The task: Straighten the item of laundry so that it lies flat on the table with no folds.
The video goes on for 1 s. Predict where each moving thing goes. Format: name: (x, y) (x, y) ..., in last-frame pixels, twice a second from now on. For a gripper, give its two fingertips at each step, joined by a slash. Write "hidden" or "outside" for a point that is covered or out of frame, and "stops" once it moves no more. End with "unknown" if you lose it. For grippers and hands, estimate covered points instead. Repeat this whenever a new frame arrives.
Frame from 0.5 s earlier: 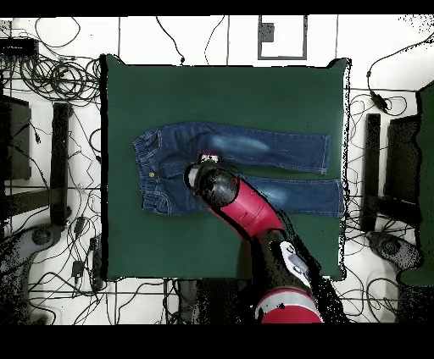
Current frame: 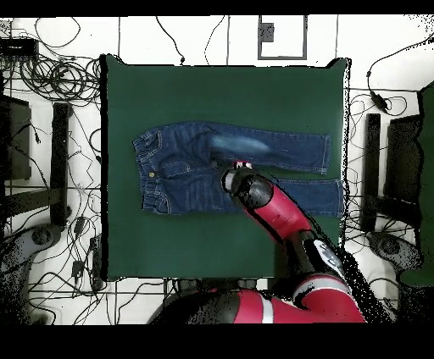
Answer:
gripper: (240, 170)/(238, 182) (299, 194)/(299, 207) (345, 211)/(346, 225)

